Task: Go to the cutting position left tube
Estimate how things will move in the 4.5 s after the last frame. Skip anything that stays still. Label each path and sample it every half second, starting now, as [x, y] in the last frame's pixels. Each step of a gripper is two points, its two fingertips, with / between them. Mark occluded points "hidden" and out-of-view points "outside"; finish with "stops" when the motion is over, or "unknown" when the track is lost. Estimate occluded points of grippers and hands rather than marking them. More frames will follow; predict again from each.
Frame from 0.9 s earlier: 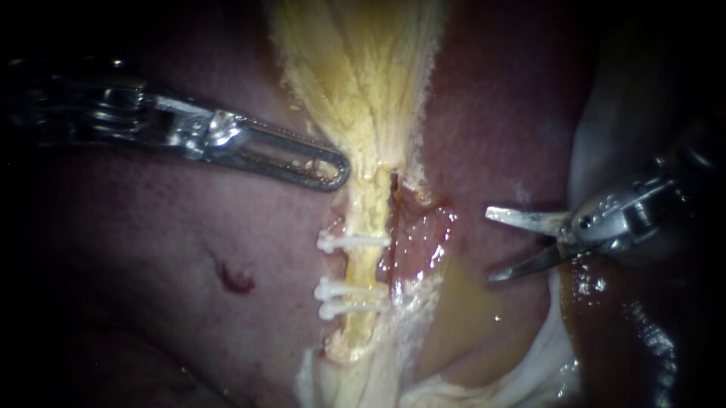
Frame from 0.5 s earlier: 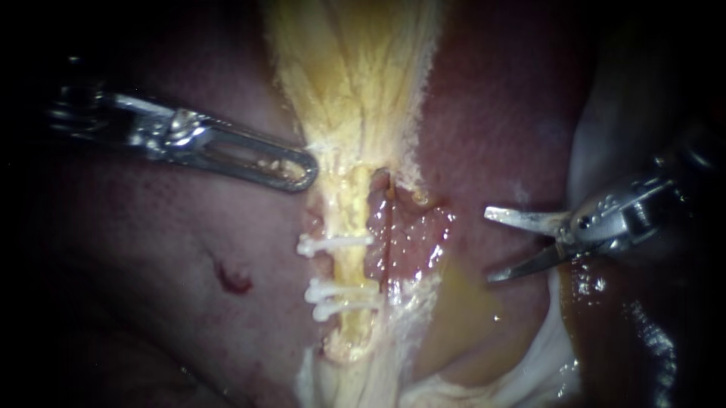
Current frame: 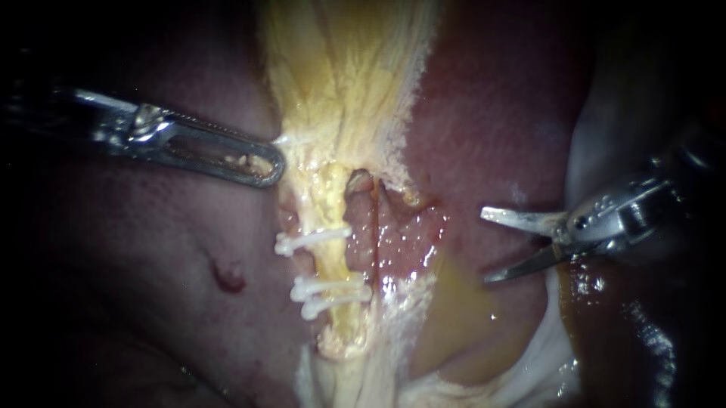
left gripper: [282, 164]/[280, 171] [287, 165]/[285, 172] [291, 166]/[289, 173] [292, 167]/[289, 173] stops
right gripper: [482, 212]/[484, 280] [420, 240]/[424, 308] [371, 250]/[375, 313] [356, 239]/[351, 302] [350, 237]/[340, 298] [329, 242]/[321, 301] [305, 249]/[299, 304] [278, 254]/[277, 308] [255, 258]/[266, 316] [253, 262]/[268, 322]

